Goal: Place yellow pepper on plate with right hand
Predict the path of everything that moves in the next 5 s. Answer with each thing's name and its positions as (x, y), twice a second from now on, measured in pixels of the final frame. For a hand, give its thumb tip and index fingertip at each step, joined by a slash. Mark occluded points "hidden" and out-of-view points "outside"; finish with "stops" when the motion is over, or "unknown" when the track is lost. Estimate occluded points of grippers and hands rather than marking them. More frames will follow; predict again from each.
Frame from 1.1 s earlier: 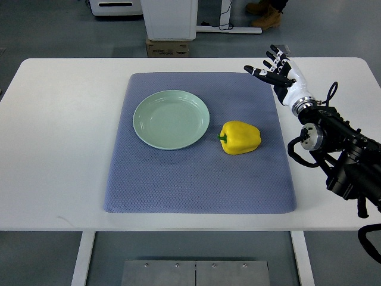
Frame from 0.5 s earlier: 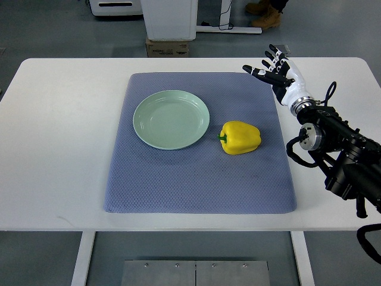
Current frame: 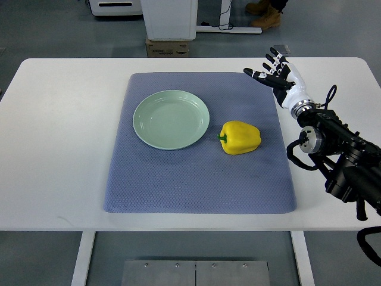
yellow bell pepper: (240, 138) (240, 138) (240, 138) (240, 138) (240, 138) (240, 138) (240, 138) (240, 138) (240, 138) (238, 130) (233, 111)
right robot hand: (244, 70)/(271, 48) (246, 73)/(271, 48) (248, 76)/(271, 47) (249, 79)/(271, 47) (238, 106)/(241, 57) (239, 135)/(224, 83) (244, 152)/(219, 104) (239, 157)/(213, 111) (239, 157)/(215, 117) (239, 147)/(218, 115) (232, 127)/(216, 95)

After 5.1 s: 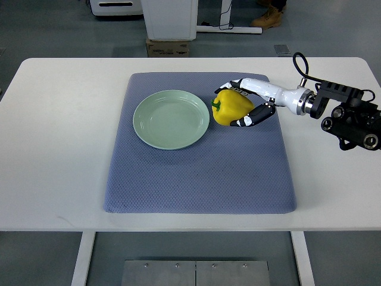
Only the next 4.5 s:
yellow bell pepper: (233, 108) (190, 104) (174, 109) (175, 115) (177, 121) (180, 124) (182, 128) stops
right robot hand: (231, 124)/(215, 92) (189, 121)/(172, 89) (173, 125)/(156, 93) (175, 131)/(158, 101) (176, 130)/(160, 95) (178, 123)/(163, 79) (181, 115)/(167, 63) (206, 95)/(208, 54) (236, 72)/(257, 45) (253, 63)/(283, 45)

